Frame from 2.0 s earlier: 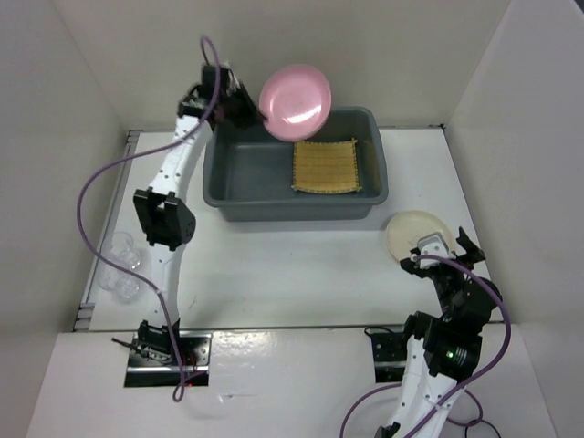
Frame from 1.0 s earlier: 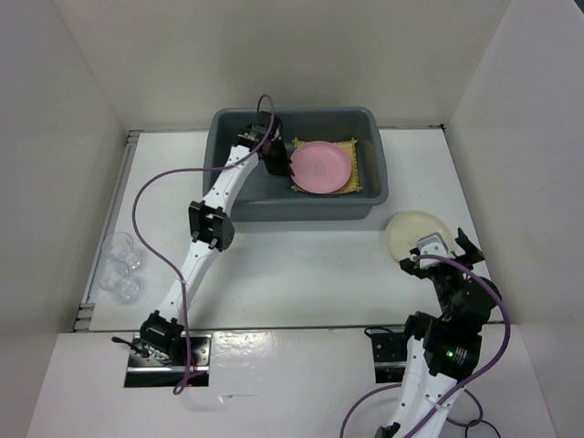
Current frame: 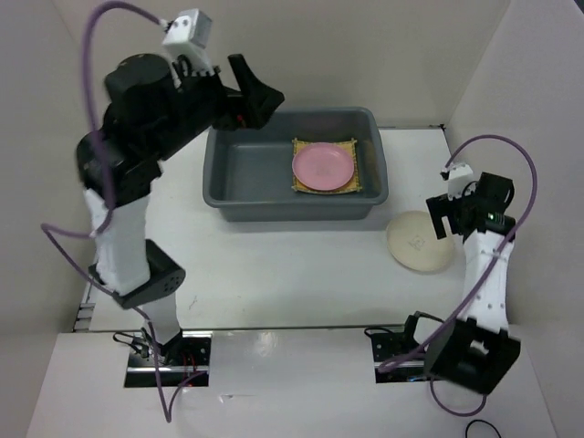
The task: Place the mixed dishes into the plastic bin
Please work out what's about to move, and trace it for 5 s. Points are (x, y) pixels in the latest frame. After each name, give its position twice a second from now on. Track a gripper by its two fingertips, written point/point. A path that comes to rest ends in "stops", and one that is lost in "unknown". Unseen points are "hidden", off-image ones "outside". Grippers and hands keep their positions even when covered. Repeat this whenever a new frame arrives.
cream plate: (420, 241) (420, 241) (424, 246) (442, 181) (387, 134) (334, 155) (327, 161) (323, 164) stops
robot's left gripper: (248, 96)/(285, 96) (222, 195)/(256, 201) (208, 236)/(238, 242) (210, 240)/(240, 246) (204, 243)/(235, 247) (198, 243)/(231, 242) (200, 243)/(232, 241) (172, 236)/(207, 227) (136, 217)/(166, 200) (118, 232)/(144, 214) (137, 237)/(137, 237)
robot's right gripper: (439, 226)/(472, 216) (443, 255)/(470, 251) (450, 252)/(450, 252) (506, 169)/(506, 169) (402, 124)/(402, 124) (355, 139)/(355, 139) (345, 151)/(350, 148) (361, 134)/(385, 118) (394, 240)/(424, 225) (412, 247)/(449, 231) (413, 248)/(450, 232)

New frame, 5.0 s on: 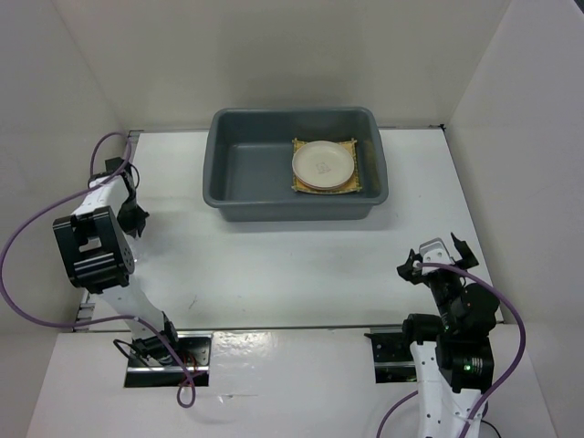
clear plastic cup: (126, 248) (177, 154) (255, 172) hidden hidden hidden hidden hidden hidden hidden hidden
clear plastic cup: hidden hidden (120, 281) (120, 281) (120, 281) (120, 281) (120, 281) (121, 279) (131, 241) (158, 138) (209, 150)
robot's left gripper: (137, 237)/(137, 237) (189, 145)/(190, 145) (269, 165)/(269, 165) (259, 200)/(259, 200) (244, 195)/(266, 196) (137, 152)/(166, 128) (107, 247)/(121, 218) (119, 265)/(132, 240) (130, 244)/(131, 243) (185, 105)/(186, 104) (252, 142)/(253, 142)

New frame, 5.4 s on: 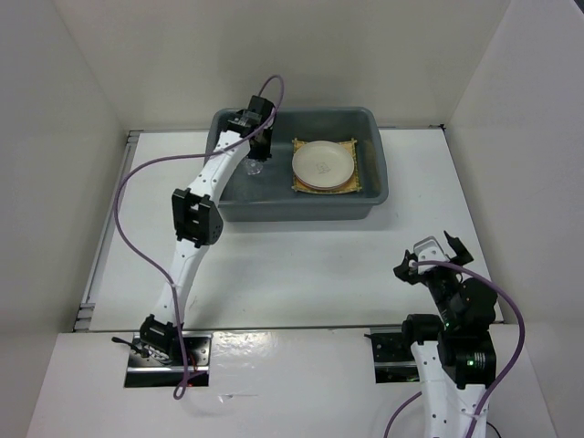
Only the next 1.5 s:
robot's left gripper: (260, 159)/(261, 160) (242, 159)/(262, 162) (202, 120)/(232, 119) (181, 205)/(215, 206)
robot's right gripper: (408, 249)/(443, 231) (409, 247)/(444, 230) (417, 238)/(452, 229) (420, 239)/(456, 231)

